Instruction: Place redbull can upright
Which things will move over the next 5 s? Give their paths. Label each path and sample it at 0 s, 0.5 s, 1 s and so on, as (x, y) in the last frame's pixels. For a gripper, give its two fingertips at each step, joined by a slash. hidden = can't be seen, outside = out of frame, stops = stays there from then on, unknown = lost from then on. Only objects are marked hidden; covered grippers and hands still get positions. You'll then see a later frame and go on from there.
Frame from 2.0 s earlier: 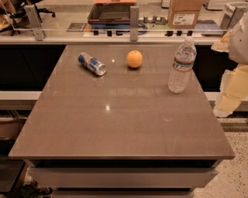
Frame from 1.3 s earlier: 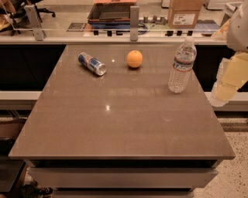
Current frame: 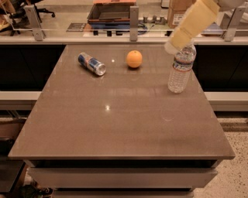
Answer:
robot gripper with yellow fingers: (168, 50)/(184, 2) (152, 50)/(173, 9) (145, 55)/(170, 25) (142, 51)/(167, 20) (134, 41)/(157, 8) (116, 34)/(143, 4) (98, 26)/(130, 0) (86, 28)/(119, 2) (75, 34)/(110, 7) (73, 47)/(112, 21) (74, 55)/(112, 30)

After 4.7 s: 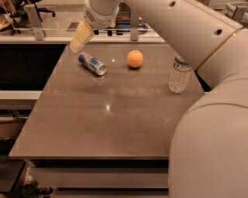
robot gripper with yellow fingers: (72, 50)/(113, 26) (74, 57)/(111, 32) (76, 62)/(111, 38) (76, 65)/(110, 42) (72, 66)/(108, 45) (71, 68)/(108, 48) (70, 70)/(107, 51) (76, 72)/(108, 55) (83, 70)/(104, 58) (88, 67)/(100, 58) (90, 65)/(101, 56)

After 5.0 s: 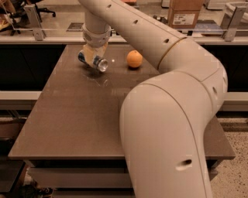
blue and silver Red Bull can: (93, 61) (98, 56) (97, 48) (94, 38) (90, 28) (86, 19) (79, 16) (74, 19) (70, 22) (72, 27) (74, 31)
robot gripper with yellow fingers: (90, 65)/(101, 56) (94, 60)/(105, 51) (94, 53)/(103, 43) (91, 43)/(99, 35) (88, 34)/(96, 26) (83, 25)/(91, 17) (78, 22)/(87, 14) (73, 25)/(83, 16) (68, 30)/(79, 20) (70, 35)/(82, 26) (72, 37)/(84, 29)

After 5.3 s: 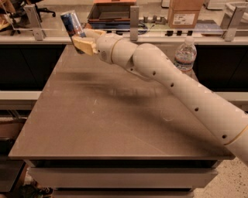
blue and silver Red Bull can: (75, 32) (79, 36) (83, 41) (87, 48) (88, 52) (88, 54) (86, 56) (85, 58) stops
robot gripper with yellow fingers: (72, 38)/(84, 31) (76, 42)/(88, 35) (80, 47)/(91, 40) (84, 53)/(95, 46) (85, 57)/(96, 50) (85, 60)/(96, 53) (84, 61)/(95, 55) (83, 63)/(94, 56) stops

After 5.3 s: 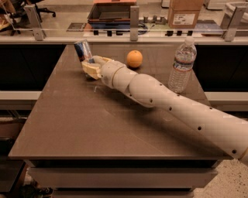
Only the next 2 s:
robot gripper with yellow fingers: (82, 63)/(93, 58) (82, 62)/(94, 57) (83, 62)/(96, 56) (79, 65)/(103, 54) (72, 72)/(114, 51)

